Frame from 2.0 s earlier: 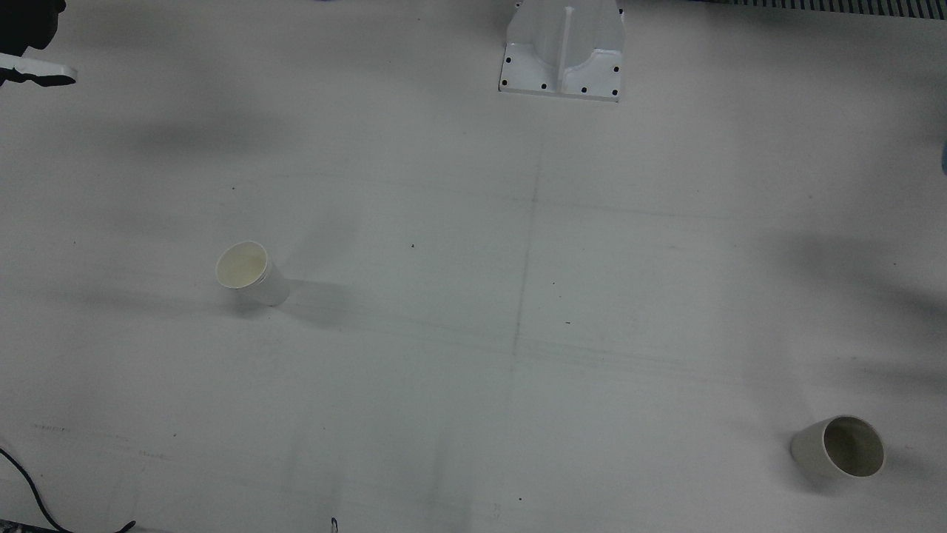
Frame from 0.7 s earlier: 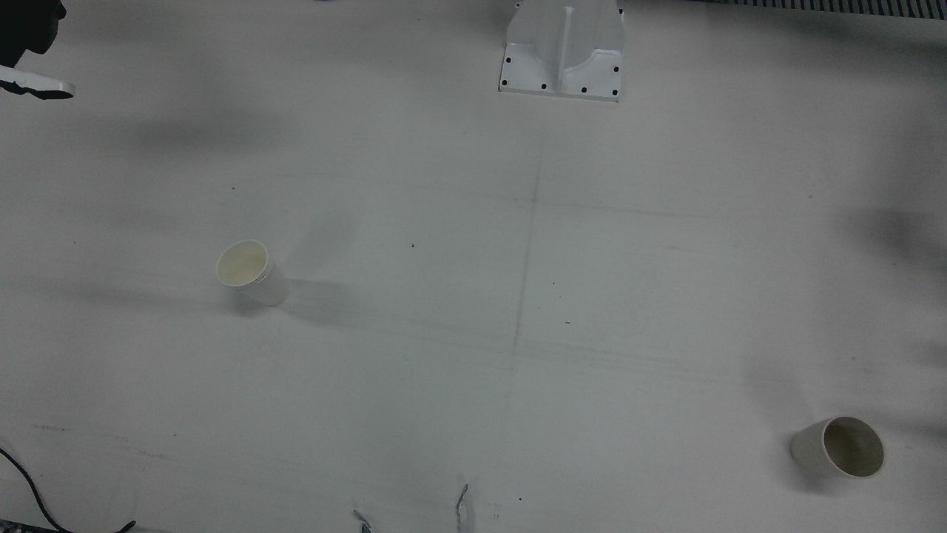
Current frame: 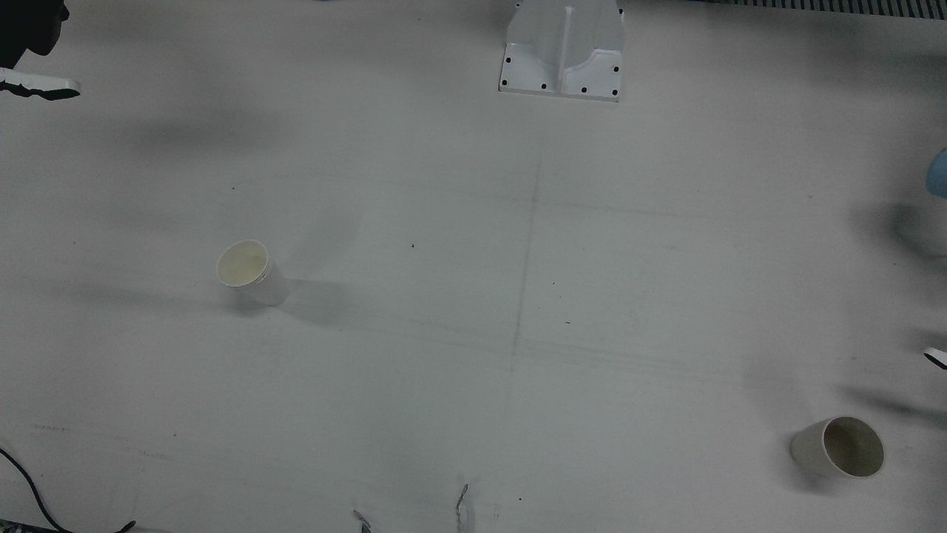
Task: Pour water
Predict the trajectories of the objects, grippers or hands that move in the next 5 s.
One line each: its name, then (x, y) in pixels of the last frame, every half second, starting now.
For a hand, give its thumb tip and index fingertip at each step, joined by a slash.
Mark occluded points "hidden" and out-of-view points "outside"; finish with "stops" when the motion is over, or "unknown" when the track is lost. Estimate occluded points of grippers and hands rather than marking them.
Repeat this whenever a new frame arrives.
beige cup: (838, 449) (838, 449) (838, 449) (838, 449) (838, 449) (838, 449) (838, 449) (841, 448) (858, 447) (875, 445) (888, 443)
left robot hand: (80, 90)/(0, 197) (97, 93)/(0, 203) (107, 95)/(0, 206) (109, 94)/(0, 206) (111, 93)/(0, 206) (114, 96)/(0, 209) (116, 99)/(0, 213) (122, 111)/(3, 228) (137, 158)/(15, 280) (152, 205)/(27, 332) (177, 226)/(58, 351)
right robot hand: (925, 352)/(946, 524) (900, 358)/(946, 530) (873, 363)/(934, 532) (842, 365)/(901, 532) (810, 368)/(869, 532) (805, 379)/(850, 520) (803, 391)/(832, 506) (804, 401)/(822, 493) (819, 408)/(842, 489) (834, 414)/(861, 484) (847, 417)/(876, 481)

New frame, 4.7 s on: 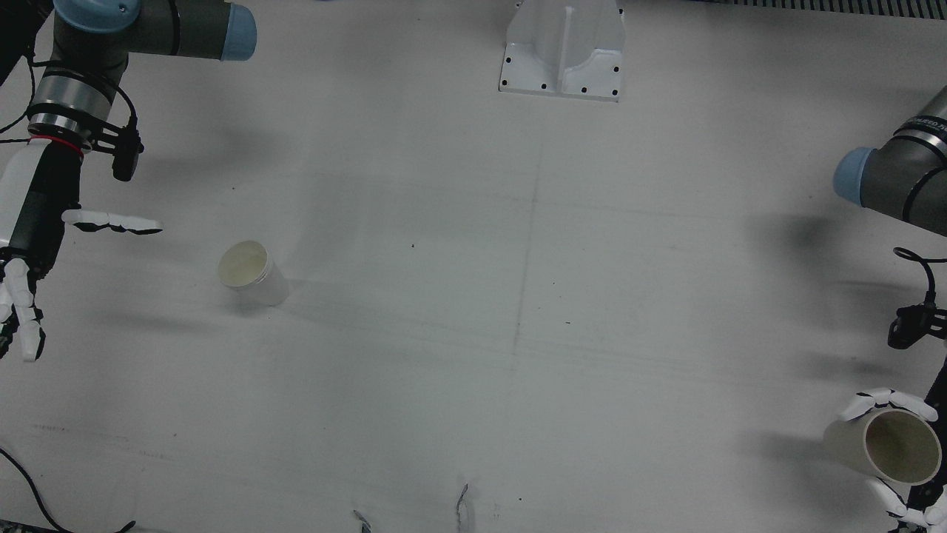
white paper cup: (252, 274) (252, 274) (252, 274) (252, 274) (255, 275) (257, 275) (263, 274) (270, 273) (258, 259) (228, 233) (205, 209)
beige cup: (883, 444) (893, 443) (902, 441) (911, 439) (919, 436) (926, 433) (924, 430) (920, 426) (842, 402) (703, 360) (570, 318)
left robot hand: (160, 228)/(33, 358) (195, 225)/(82, 343) (230, 221)/(132, 328) (259, 222)/(172, 320) (277, 234)/(190, 329) (294, 245)/(208, 339) (303, 252)/(239, 324) (309, 258)/(273, 303) (302, 249)/(269, 286) (283, 227)/(232, 274) (268, 205)/(203, 262)
right robot hand: (842, 417)/(870, 481) (852, 416)/(883, 481) (863, 414)/(895, 481) (872, 412)/(907, 480) (881, 410)/(916, 477) (889, 408)/(924, 473) (887, 405)/(922, 470) (883, 401)/(917, 466) (808, 376)/(834, 439) (673, 331)/(685, 392) (545, 287)/(542, 345)

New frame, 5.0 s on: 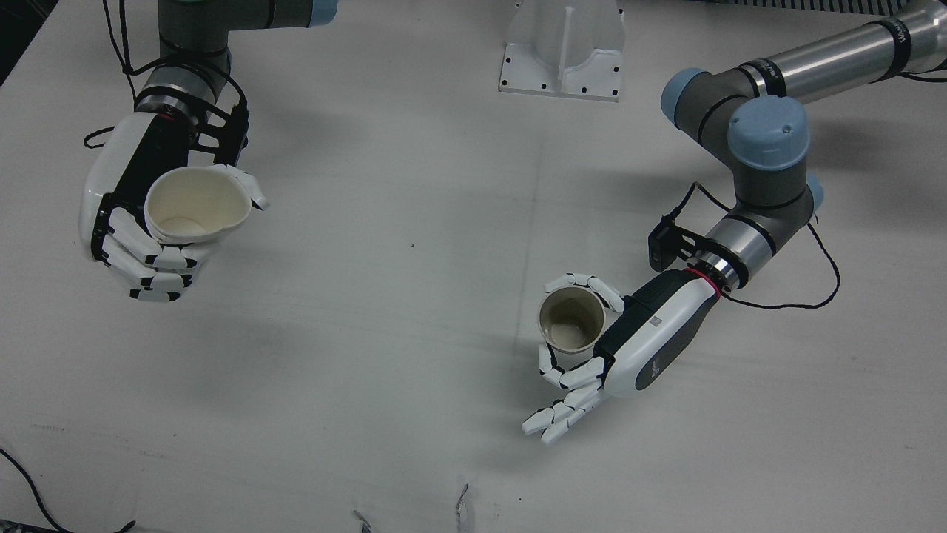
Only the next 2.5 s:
white paper cup: (200, 209) (300, 206) (365, 206) (284, 215) (203, 223) (161, 228)
beige cup: (571, 320) (545, 289) (530, 268) (560, 288) (590, 309) (605, 320)
left robot hand: (265, 206)/(197, 262) (334, 187)/(309, 262) (379, 176)/(382, 264) (321, 197)/(291, 274) (263, 218)/(200, 285) (232, 230)/(152, 290)
right robot hand: (546, 289)/(543, 346) (523, 259)/(517, 314) (509, 239)/(501, 292) (534, 256)/(529, 315) (558, 274)/(558, 339) (571, 283)/(573, 351)

